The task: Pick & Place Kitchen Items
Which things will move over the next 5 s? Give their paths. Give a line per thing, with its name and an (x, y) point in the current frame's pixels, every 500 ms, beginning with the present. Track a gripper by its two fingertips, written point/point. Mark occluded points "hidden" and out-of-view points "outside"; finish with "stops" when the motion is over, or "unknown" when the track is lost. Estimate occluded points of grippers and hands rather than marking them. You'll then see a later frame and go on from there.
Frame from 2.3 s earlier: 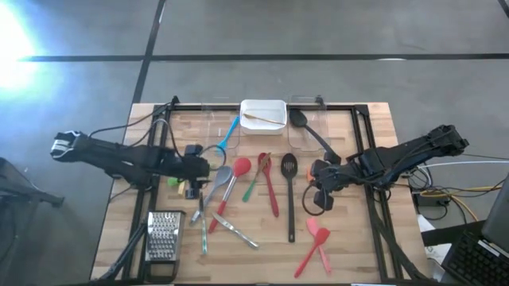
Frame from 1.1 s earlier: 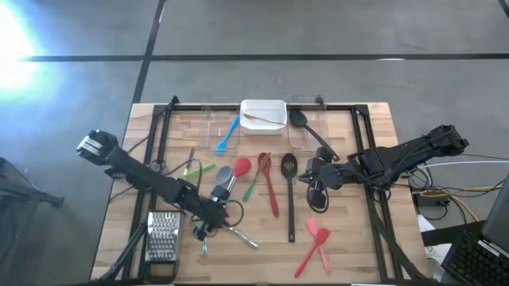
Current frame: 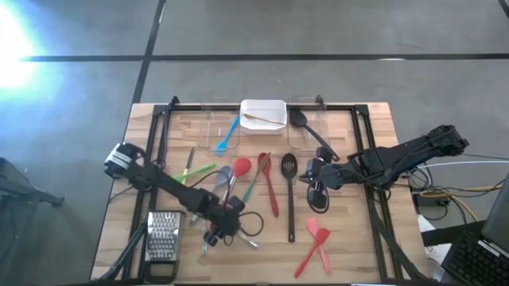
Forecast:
silver table knife: (235, 230) (236, 227) (246, 207) (257, 156) (269, 118) stops
robot's left gripper: (239, 226)/(232, 234) (238, 227)/(236, 229) (246, 203)/(245, 206) (258, 153)/(257, 155) (271, 116)/(271, 119) (272, 107)/(272, 109) (268, 111)/(268, 113) (267, 114)/(267, 116) (267, 114)/(267, 118) (270, 106)/(270, 111) (263, 111)/(263, 118)
robot's right gripper: (299, 180)/(300, 178) (299, 180)/(300, 178) (299, 180)/(300, 178) (301, 169)/(301, 168) (319, 141)/(319, 141) (324, 140)/(324, 140) stops

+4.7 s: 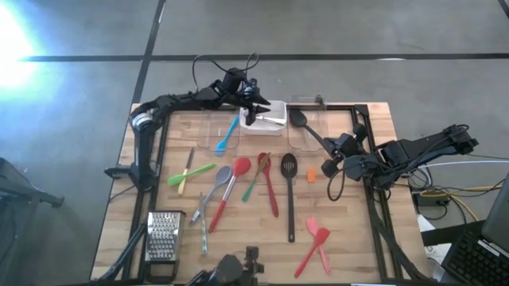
green silicone brush: (191, 174) (191, 174) (191, 174) (191, 174) (191, 174) (191, 174) (191, 174) (191, 174) (193, 171) (196, 162) (207, 147)
robot's left gripper: (270, 105)/(270, 110) (255, 121)/(255, 127) (235, 137)/(236, 143) (224, 148)/(225, 153) (202, 159)/(204, 164) (195, 163)/(198, 171) (191, 167)/(195, 176) (189, 169)/(193, 177) (195, 168)/(195, 169) (193, 164)/(193, 165) (210, 147)/(210, 148)
robot's right gripper: (324, 139)/(324, 139) (321, 144)/(321, 144) (309, 161)/(309, 161) (301, 178)/(301, 178) stops

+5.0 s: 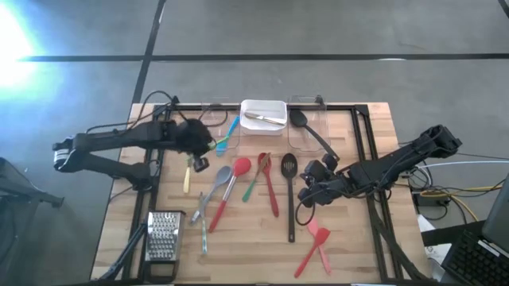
green silicone brush: (207, 147) (221, 118) (220, 116) (222, 120) (224, 125) (224, 128) (223, 131) stops
robot's left gripper: (210, 147)/(210, 148) (224, 116)/(225, 116) (223, 115)/(224, 116) (228, 121)/(228, 121) (224, 125)/(224, 126) (223, 129)/(225, 130) (223, 119)/(228, 122) (224, 112)/(228, 116) (227, 130)/(230, 134) (226, 133)/(228, 138) (226, 134)/(228, 139)
robot's right gripper: (300, 176)/(301, 175) (300, 176)/(301, 175) (300, 175)/(301, 174) (300, 174)/(301, 173) (301, 174)/(301, 174) (301, 174)/(301, 174) (301, 174)/(301, 174) (300, 180)/(301, 179) (291, 189)/(296, 185) (288, 194)/(295, 190) (285, 190)/(292, 186)

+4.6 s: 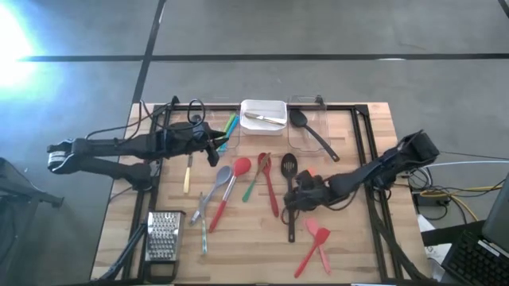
black slotted spoon: (290, 195) (293, 193) (295, 186) (298, 173) (305, 158) (315, 142) (323, 128) (321, 127) (319, 127) (316, 131) (314, 133)
pink silicone spatula: (318, 244) (324, 240) (327, 238) stops
robot's right gripper: (286, 193)/(293, 189) (285, 189)/(293, 186) (289, 189)/(291, 187) (285, 180)/(287, 179) (313, 142)/(315, 141) (322, 134)/(324, 132) (318, 129)/(320, 128) (314, 127)/(316, 126) (315, 128)/(317, 128) (312, 129)/(320, 126) (312, 121)/(318, 118)

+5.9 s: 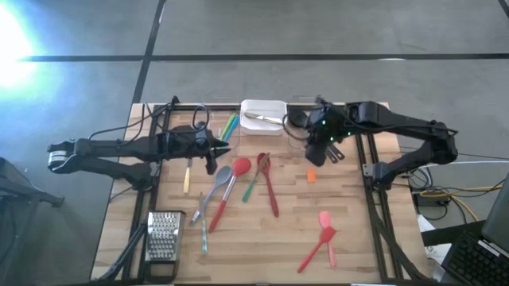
robot's left gripper: (229, 144)/(230, 149) (227, 147)/(229, 152) (226, 148)/(228, 153) (225, 150)/(226, 155) (214, 157)/(216, 161) (204, 177)/(204, 180) (201, 207)/(200, 210) (204, 215)/(200, 222) (207, 217)/(201, 224) (206, 222)/(205, 223) (206, 219)/(205, 220)
robot's right gripper: (305, 148)/(307, 144) (304, 175)/(305, 171) (306, 202)/(306, 198) (315, 222)/(315, 217) (310, 225)/(309, 222) (296, 213)/(295, 209) (293, 209)/(293, 204) stops

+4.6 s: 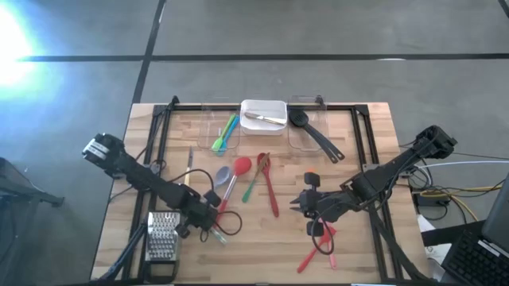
knife with teal patterned handle: (206, 223) (208, 217) (236, 174) (253, 135) (263, 115) (264, 113) (262, 116) stops
robot's left gripper: (206, 222)/(206, 223) (209, 217)/(208, 218) (238, 172)/(237, 174) (259, 126)/(259, 127) (271, 113)/(271, 114) (269, 117)/(268, 118) (267, 118)/(266, 120) (268, 112)/(267, 116) (264, 110)/(263, 115) (246, 153)/(246, 155) (225, 180)/(224, 181)
robot's right gripper: (291, 208)/(291, 204) (291, 208)/(291, 204) (291, 208)/(291, 205) (295, 205)/(295, 201) (296, 205)/(296, 201) (298, 204)/(298, 201) (298, 204)/(298, 201) (298, 204)/(298, 201) (297, 204)/(297, 201) (295, 205)/(295, 201) (308, 206)/(309, 203)

